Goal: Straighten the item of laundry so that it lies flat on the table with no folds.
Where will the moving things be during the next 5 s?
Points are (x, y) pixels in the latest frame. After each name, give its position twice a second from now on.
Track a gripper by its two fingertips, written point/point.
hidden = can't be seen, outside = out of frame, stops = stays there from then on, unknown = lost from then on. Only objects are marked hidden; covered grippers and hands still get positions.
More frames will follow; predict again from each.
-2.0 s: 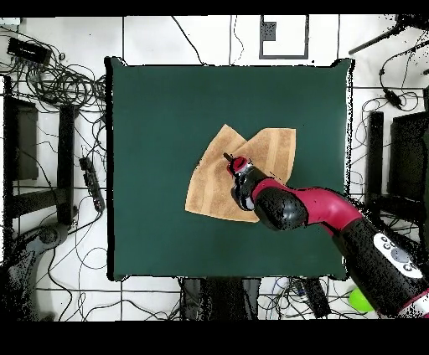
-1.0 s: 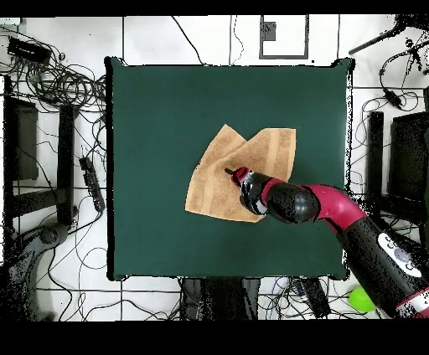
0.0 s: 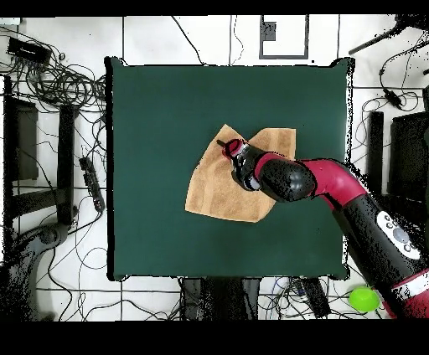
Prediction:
gripper: (222, 141)/(230, 149) (228, 124)/(235, 132) (217, 122)/(224, 130) (208, 126)/(216, 134) (209, 135)/(218, 141) (211, 138)/(221, 143) (212, 138)/(223, 142) (211, 135)/(222, 139) (213, 132)/(223, 138) (215, 130)/(223, 137) (208, 122)/(216, 128)

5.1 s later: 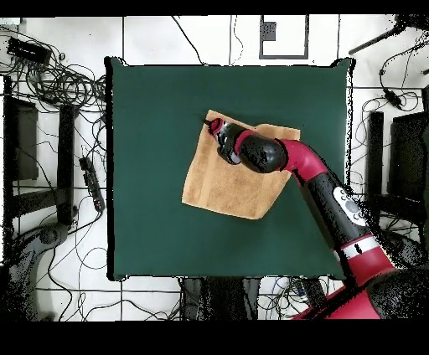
tan towel: (237, 166) (231, 156) (228, 153) (226, 151) (222, 147) (219, 143) (217, 141) stops
gripper: (205, 119)/(213, 125) (193, 108)/(201, 114) (191, 106)/(199, 112) (189, 103)/(197, 110) (183, 99)/(191, 106) (175, 97)/(183, 103) (172, 97)/(180, 103) (172, 96)/(180, 103) (167, 97)/(175, 103) (156, 99)/(169, 104) (165, 96)/(179, 101)

